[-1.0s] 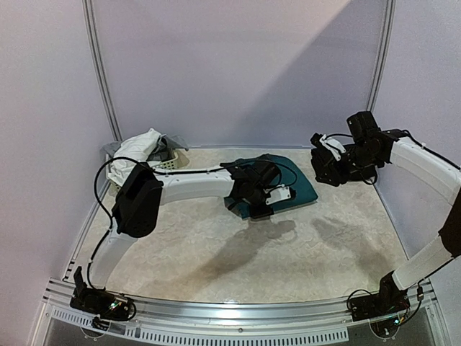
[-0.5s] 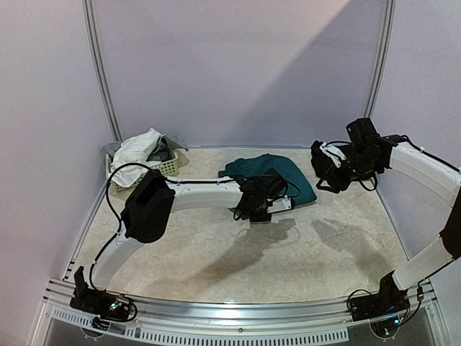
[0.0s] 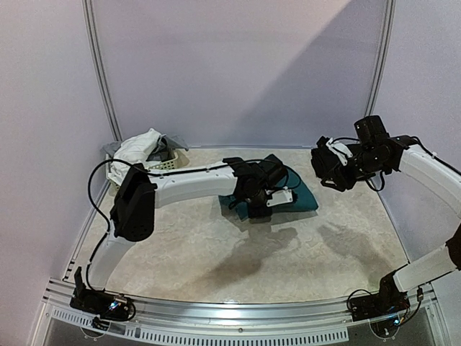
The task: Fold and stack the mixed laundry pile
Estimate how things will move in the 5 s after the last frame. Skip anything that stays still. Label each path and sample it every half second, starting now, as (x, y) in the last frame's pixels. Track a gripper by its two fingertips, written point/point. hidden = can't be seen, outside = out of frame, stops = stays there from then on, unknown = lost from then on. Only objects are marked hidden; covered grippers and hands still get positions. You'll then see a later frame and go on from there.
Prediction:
dark teal shorts: (270, 191) (273, 205) (273, 212) (272, 214) (269, 216) (267, 219) (263, 213) (260, 205) (257, 206) (252, 208) (251, 207)
robot's left gripper: (264, 208)/(264, 209) (271, 207)/(271, 207) (268, 212)/(269, 213) (269, 212)/(269, 213) (265, 215)/(265, 215) (267, 218)/(268, 218) (213, 152)/(223, 153) (227, 168)/(239, 172) (227, 198)/(238, 200) (229, 205)/(239, 207) (231, 206)/(240, 208)
robot's right gripper: (322, 183)/(330, 173) (326, 201)/(331, 182) (318, 236)/(318, 215) (313, 236)/(314, 225) (319, 211)/(319, 210) (326, 216)/(325, 215) (293, 153)/(299, 147) (304, 190)/(315, 189) (297, 198)/(311, 202) (276, 200)/(284, 206) (273, 198)/(273, 199)

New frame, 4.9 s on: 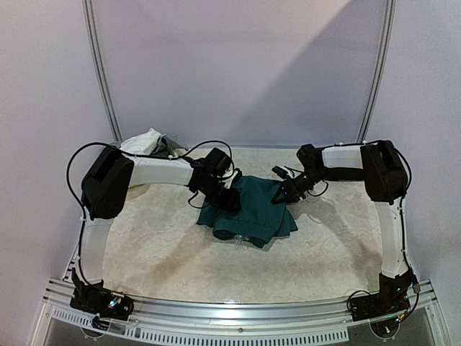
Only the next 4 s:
dark teal shorts: (249, 209) (258, 200) (290, 176) (312, 171) (331, 164) (340, 157) (345, 156) (342, 159) (339, 163)
robot's left gripper: (231, 206)/(240, 208) (228, 200)/(238, 203) (215, 192)/(225, 196) (211, 197)/(222, 201) (213, 200)/(223, 204) (212, 205)/(222, 210) (212, 210)/(222, 215) (213, 211)/(223, 217) (177, 171)/(204, 186)
robot's right gripper: (273, 203)/(275, 204) (280, 181)/(280, 181) (310, 160)/(310, 160) (333, 158)/(334, 158) (351, 147)/(352, 146) (360, 136)/(361, 135) (365, 139)/(368, 136) (355, 144)/(369, 136) (338, 161)/(355, 152)

